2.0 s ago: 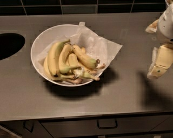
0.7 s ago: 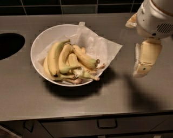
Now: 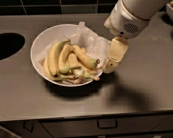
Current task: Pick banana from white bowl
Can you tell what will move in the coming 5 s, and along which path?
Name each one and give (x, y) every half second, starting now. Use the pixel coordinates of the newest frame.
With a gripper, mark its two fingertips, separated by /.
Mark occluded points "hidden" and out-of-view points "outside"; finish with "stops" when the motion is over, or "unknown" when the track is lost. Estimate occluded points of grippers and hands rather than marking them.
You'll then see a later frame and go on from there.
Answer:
robot gripper: (105, 72)/(105, 25) (104, 70)/(104, 23) (93, 68)/(99, 23) (77, 66)/(90, 23) (65, 66)/(83, 24) (51, 68)/(72, 24) (27, 70)/(54, 21) (26, 70)/(53, 21) (27, 70)/(54, 21) (29, 71)/(55, 24) (33, 74)/(59, 31)

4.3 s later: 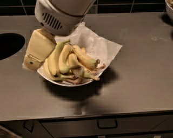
robot gripper: (27, 70)/(54, 21) (32, 73)/(58, 28) (36, 76)/(62, 36) (40, 78)/(65, 41) (40, 79)/(65, 43) (40, 78)/(65, 45) (39, 76)/(63, 47) (37, 76)/(62, 48) (38, 77)/(62, 49) (47, 72)/(60, 54) (53, 70)/(60, 57)

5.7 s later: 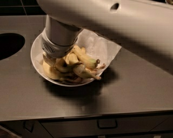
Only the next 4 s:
yellow banana: (57, 52) (58, 51) (59, 51) (60, 47) (58, 32) hidden (83, 36) (91, 38) (99, 40)
robot gripper: (55, 65)/(61, 54) (56, 67)/(63, 55) (59, 67)/(65, 55) (60, 63)/(66, 51) (56, 51)/(64, 38) (63, 49)/(70, 37) (84, 49)/(89, 38) (92, 50)/(97, 39) (101, 51)/(104, 40)

